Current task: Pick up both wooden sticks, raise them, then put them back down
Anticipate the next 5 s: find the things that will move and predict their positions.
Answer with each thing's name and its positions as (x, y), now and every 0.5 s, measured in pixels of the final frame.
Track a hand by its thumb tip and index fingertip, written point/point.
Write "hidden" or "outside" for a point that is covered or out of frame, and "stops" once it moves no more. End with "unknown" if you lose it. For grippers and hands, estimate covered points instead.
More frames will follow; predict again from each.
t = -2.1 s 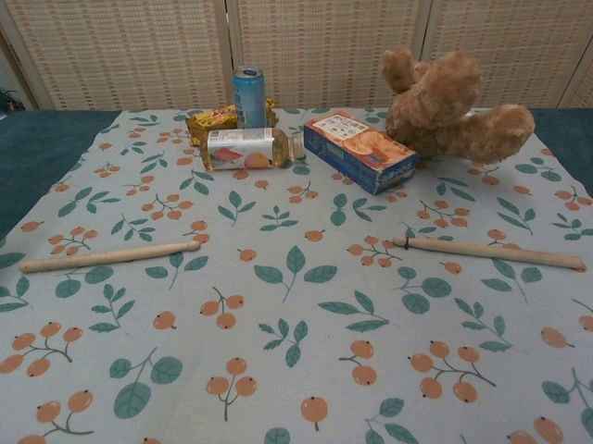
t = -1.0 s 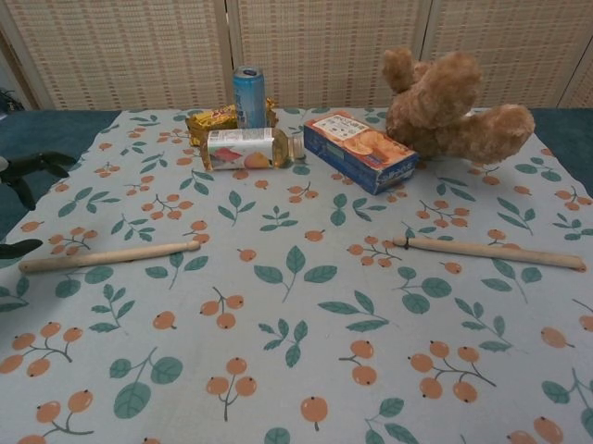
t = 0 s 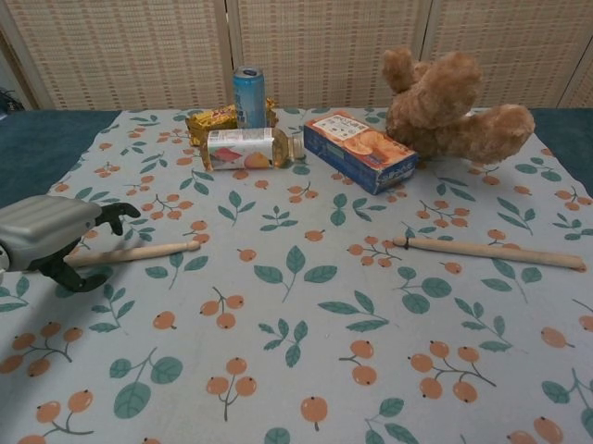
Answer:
plain wooden drumstick: (109, 256) (109, 256) (109, 257) (105, 259) (102, 257) (99, 250) (85, 234) (64, 227) (62, 228) (58, 228) (56, 227)
left robot hand: (106, 277)/(139, 215) (104, 274)/(122, 238) (98, 270)/(105, 251) (94, 271)/(98, 253) (95, 268)/(96, 251) (95, 261)/(94, 245) (83, 244)/(81, 229) (69, 235)/(66, 220) (66, 238)/(64, 222) stops
right robot hand: outside outside outside outside outside outside outside outside (547, 249)/(527, 221) (492, 258)/(482, 239) (488, 259)/(482, 243)

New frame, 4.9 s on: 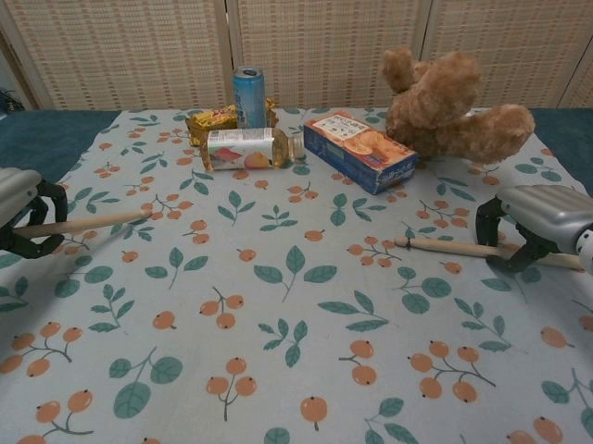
plain wooden drumstick: (57, 228) (53, 225) (51, 210) (57, 151) (88, 111) (102, 97) (109, 78) (120, 57) (138, 60) (154, 63) (165, 76)
wooden drumstick with black band: (491, 252) (495, 249) (514, 207) (502, 111) (450, 38) (435, 53) (425, 53) (379, 60) (333, 56) (304, 59) (291, 65)
left robot hand: (63, 237)/(60, 221) (62, 234)/(59, 218) (61, 218)/(58, 203) (69, 160)/(65, 144) (102, 119)/(96, 105) (113, 104)/(104, 92) (121, 83)/(111, 73) (132, 63)/(120, 51) (152, 65)/(140, 52) (172, 63)/(159, 50) (179, 82)/(168, 67)
right robot hand: (487, 260)/(481, 243) (489, 255)/(485, 241) (512, 215)/(509, 200) (512, 122)/(510, 105) (455, 48)/(454, 29) (444, 65)/(443, 46) (432, 67)/(433, 47) (389, 76)/(391, 58) (341, 70)/(344, 54) (311, 73)/(314, 57) (298, 77)/(301, 62)

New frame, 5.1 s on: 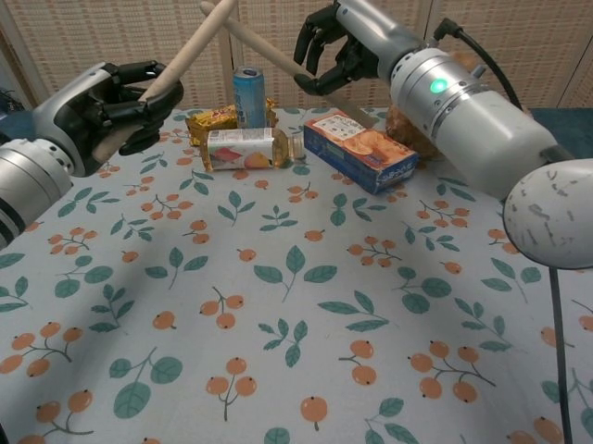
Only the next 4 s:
plain wooden drumstick: (167, 79) (174, 90) (160, 93) (122, 131) (66, 190) (57, 225) (68, 242) stops
wooden drumstick with black band: (288, 66) (291, 52) (327, 61) (427, 94) (524, 170) (545, 214) (543, 238) stops
left robot hand: (181, 86)/(170, 70) (183, 101)/(171, 87) (168, 104)/(158, 88) (124, 142)/(120, 126) (59, 200)/(56, 186) (47, 236)/(48, 214) (59, 252)/(74, 193) (64, 247)/(76, 175) outside
right robot hand: (296, 78)/(298, 63) (295, 63)/(298, 48) (331, 73)/(334, 57) (427, 103)/(428, 87) (526, 179)/(527, 163) (546, 219)/(542, 197) (551, 235)/(532, 186) outside outside

